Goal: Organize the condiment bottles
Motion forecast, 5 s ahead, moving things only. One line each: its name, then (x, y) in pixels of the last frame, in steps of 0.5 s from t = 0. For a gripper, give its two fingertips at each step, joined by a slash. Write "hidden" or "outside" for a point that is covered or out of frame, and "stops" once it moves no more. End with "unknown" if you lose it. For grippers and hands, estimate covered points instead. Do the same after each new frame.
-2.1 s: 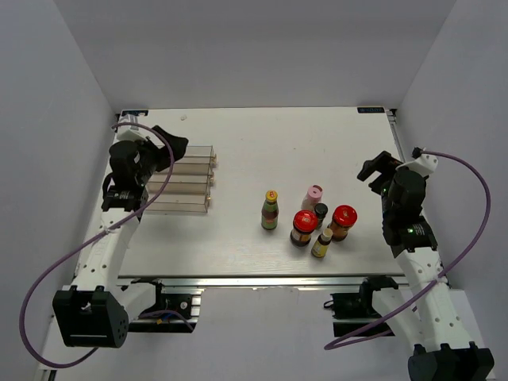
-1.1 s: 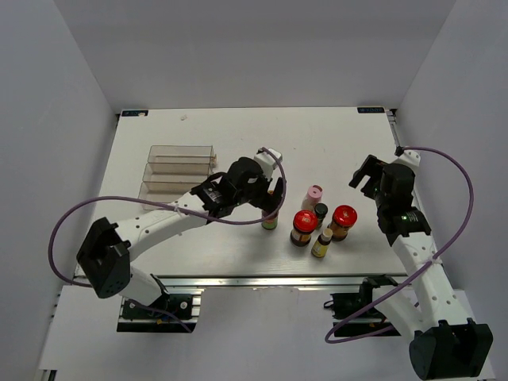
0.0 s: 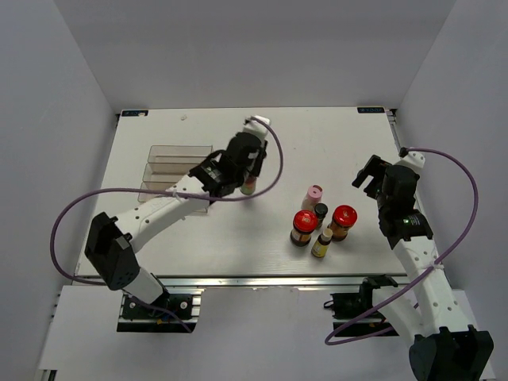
green-label sauce bottle with yellow cap: (249, 176) (179, 134) (162, 127) (160, 132) (157, 135) (156, 145) (156, 146) (156, 152) stops
robot's left gripper: (246, 154)/(258, 158) (163, 113)/(174, 112) (152, 114)/(163, 111) (147, 114)/(158, 111) (145, 116)/(155, 113) (144, 128)/(154, 125) (144, 130)/(154, 127) (133, 127)/(156, 118) (189, 114)/(215, 112) (288, 185)/(306, 205) (315, 214)/(326, 242)
robot's right gripper: (361, 172)/(385, 183) (363, 172)/(388, 183) (365, 175)/(390, 186) (365, 175)/(390, 186) (365, 175)/(390, 187) (365, 175)/(390, 187) (365, 176)/(390, 187) (364, 175)/(390, 186) (360, 178)/(385, 188) (363, 183)/(388, 195) (358, 188)/(383, 199)

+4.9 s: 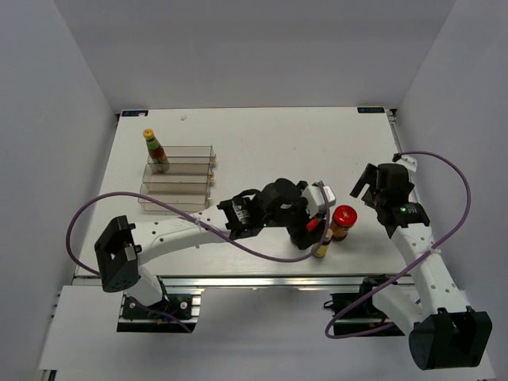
small yellow-label bottle: (321, 244) (321, 244) (321, 244) (321, 246) (332, 228) hidden (181, 129) (180, 138) (179, 146) (182, 154) (182, 155)
robot's left gripper: (311, 212)/(324, 239) (323, 219)/(333, 245) (329, 226)/(335, 239) (332, 232)/(335, 242) (335, 198)/(340, 209) (223, 117)/(234, 119) (169, 115)/(179, 113) (171, 123)/(180, 121) (170, 130)/(178, 128) (173, 140)/(181, 138) (168, 142)/(191, 137)
robot's right gripper: (358, 188)/(383, 199) (358, 187)/(382, 198) (358, 186)/(382, 198) (359, 185)/(384, 197) (360, 185)/(385, 197) (363, 183)/(388, 195) (365, 181)/(390, 193) (367, 181)/(392, 193) (368, 181)/(393, 193) (367, 181)/(393, 193) (364, 180)/(389, 192)

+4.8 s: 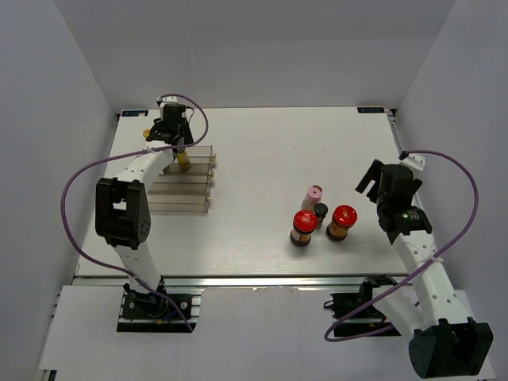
red-lidded sauce jar: (303, 228) (303, 228) (303, 228) (303, 228) (302, 227) (292, 222) (239, 187) (178, 169) (155, 167) stops
robot's left gripper: (170, 141)/(185, 138) (173, 130)/(197, 123) (261, 178)/(282, 188) (290, 211)/(307, 228) (296, 216)/(315, 233) (296, 215)/(313, 230) (239, 177)/(261, 183) (162, 157)/(184, 150) (138, 162)/(158, 151) (135, 158)/(154, 147) (141, 165)/(159, 154)
robot's right gripper: (366, 181)/(391, 192) (356, 182)/(380, 192) (354, 184)/(379, 195) stops

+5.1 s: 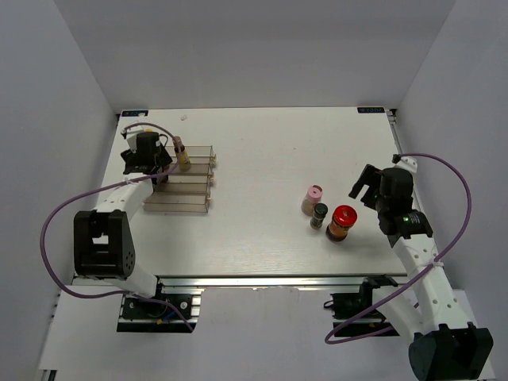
red-lidded sauce jar: (341, 223) (341, 223) (341, 223) (342, 223) (345, 220) (348, 197) (320, 169) (268, 167) (217, 161) (192, 164) (187, 164)
robot's left gripper: (142, 167)/(160, 157) (141, 172)/(161, 159) (140, 166)/(162, 153) (135, 162)/(157, 147) (132, 169)/(154, 152) (135, 167)/(157, 151) (201, 160)/(223, 166) (212, 157)/(235, 165) (161, 169)/(186, 156) (139, 177)/(163, 159) (137, 179)/(161, 161)
robot's right gripper: (355, 186)/(380, 196) (346, 189)/(371, 197) (337, 205)/(362, 212) (334, 212)/(357, 217) (338, 211)/(359, 217) (345, 184)/(366, 190) (314, 153)/(334, 154) (257, 153)/(276, 148) (205, 151)/(222, 143) (182, 154)/(198, 146) (177, 154)/(192, 146)

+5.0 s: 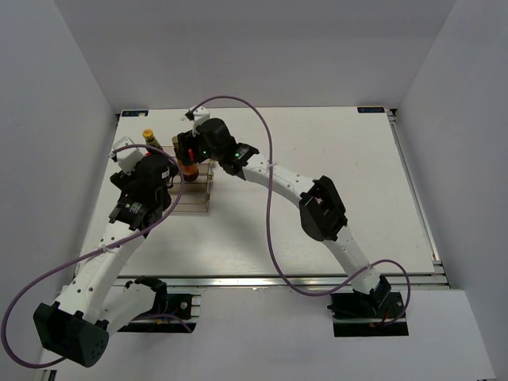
pink-capped shaker: hidden hidden hidden hidden (312, 200) (312, 200) (312, 200) (312, 200) (307, 198) (268, 187) (200, 171)
robot's left gripper: (137, 179)/(161, 161) (138, 180)/(162, 162) (139, 180)/(163, 162) (142, 179)/(166, 162) (173, 165)/(198, 156) (259, 169)/(282, 178) (302, 180)/(323, 194) (305, 184)/(326, 197) (309, 185)/(322, 193) (256, 164)/(271, 167) (163, 170)/(177, 162)
robot's right gripper: (177, 154)/(192, 146) (173, 162)/(188, 154) (171, 162)/(187, 153) (163, 149)/(183, 137) (234, 149)/(255, 144) (342, 154)/(363, 166) (357, 165)/(379, 180) (359, 168)/(380, 183) (361, 168)/(383, 183) (362, 170)/(384, 185) (360, 172)/(382, 186)

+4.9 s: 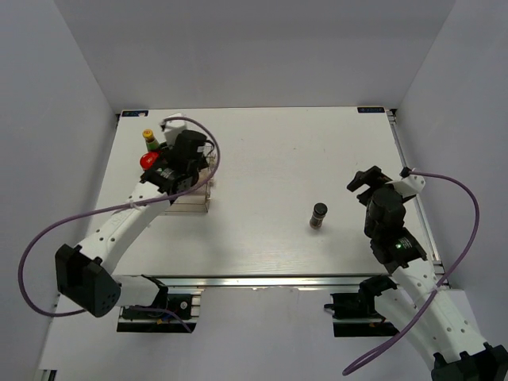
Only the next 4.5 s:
pink-capped shaker: (200, 171) hidden (151, 188) (155, 192) stops
black-capped spice jar: (318, 216) (318, 216) (318, 216) (318, 216) (318, 216) (318, 216) (318, 216) (317, 214) (299, 204) (236, 182)
robot's left gripper: (182, 162)/(198, 156) (134, 176)/(146, 165) (132, 184)/(144, 174) (137, 188)/(149, 179) (134, 192)/(155, 177) (128, 183)/(149, 164) stops
robot's right gripper: (360, 172)/(382, 186) (361, 172)/(384, 187) (360, 173)/(383, 187) (352, 174)/(376, 186) (330, 187)/(355, 193) (308, 213)/(333, 211) (310, 213)/(331, 212) (312, 209)/(324, 209) (302, 204)/(314, 203) (229, 177)/(240, 172)

